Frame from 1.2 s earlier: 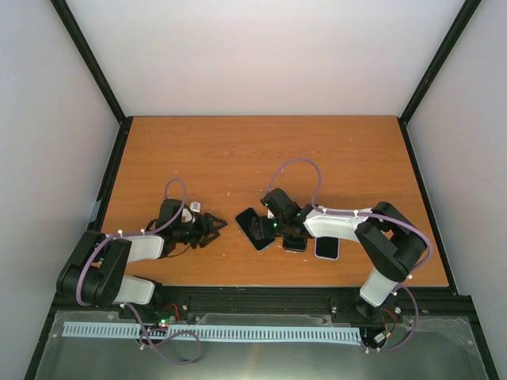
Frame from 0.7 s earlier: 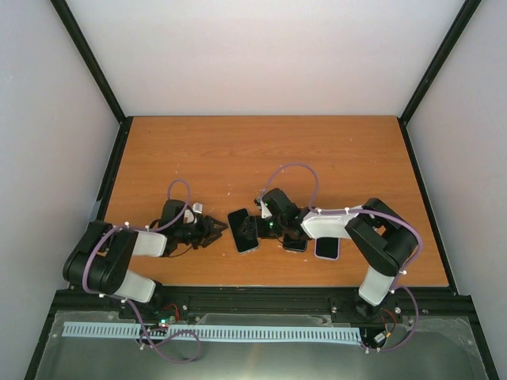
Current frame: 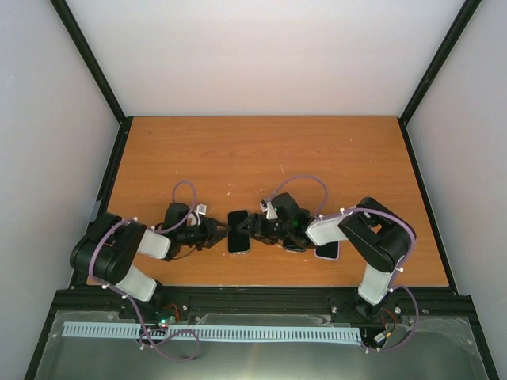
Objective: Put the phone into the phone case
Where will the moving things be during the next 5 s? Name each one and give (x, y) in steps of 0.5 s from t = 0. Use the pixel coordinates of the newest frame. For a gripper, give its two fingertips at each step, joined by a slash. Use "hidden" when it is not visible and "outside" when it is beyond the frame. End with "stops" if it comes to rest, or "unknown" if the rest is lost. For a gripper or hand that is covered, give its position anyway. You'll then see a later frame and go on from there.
black smartphone: (238, 231) (233, 230) (231, 230) (232, 230) (237, 230) (239, 223) (235, 218) (236, 219) (237, 220) (238, 226) (238, 232)
clear phone case: (239, 232) (234, 232) (233, 230) (234, 231) (238, 231) (240, 223) (235, 218) (236, 219) (237, 220) (238, 226) (238, 232)
robot's left gripper: (227, 234)/(231, 228) (224, 235)/(229, 228) (225, 238)/(230, 231) (225, 238)/(230, 231) (226, 239)/(231, 231) (226, 228)/(231, 221) (230, 221)/(230, 221) (230, 221)/(230, 220) (229, 220)/(229, 220) (231, 227)/(231, 227) (232, 234)/(232, 234)
robot's right gripper: (236, 229)/(248, 235) (232, 224)/(241, 232) (232, 228)/(236, 233) (236, 231)/(237, 232) (240, 234)/(241, 235) (243, 227)/(244, 227) (239, 224)/(242, 226) (242, 231)/(243, 233) (244, 232)/(244, 233) (247, 215)/(256, 214) (246, 212)/(255, 212)

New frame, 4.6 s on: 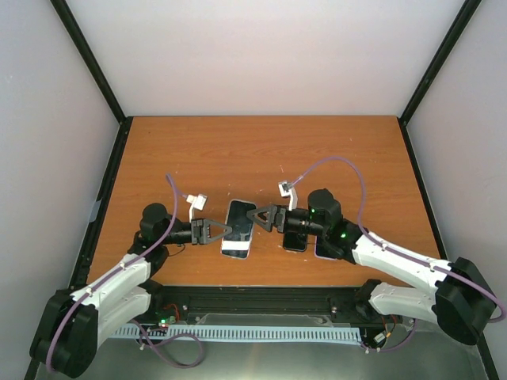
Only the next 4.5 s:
robot's left gripper: (232, 230)/(232, 230) (232, 234)/(232, 234) (235, 231)/(235, 231) (233, 223)/(234, 223) (233, 216)/(234, 216) (235, 224)/(236, 223) (229, 226)/(238, 219) (209, 204)/(227, 194) (189, 180)/(209, 176) (188, 189)/(206, 186)
robot's right gripper: (248, 213)/(258, 213) (246, 212)/(253, 212) (254, 211)/(256, 212) (254, 210)/(268, 211) (264, 217)/(287, 219) (269, 216)/(294, 219) (276, 215)/(302, 218) (280, 204)/(308, 208) (297, 192)/(325, 194) (296, 196)/(324, 199)

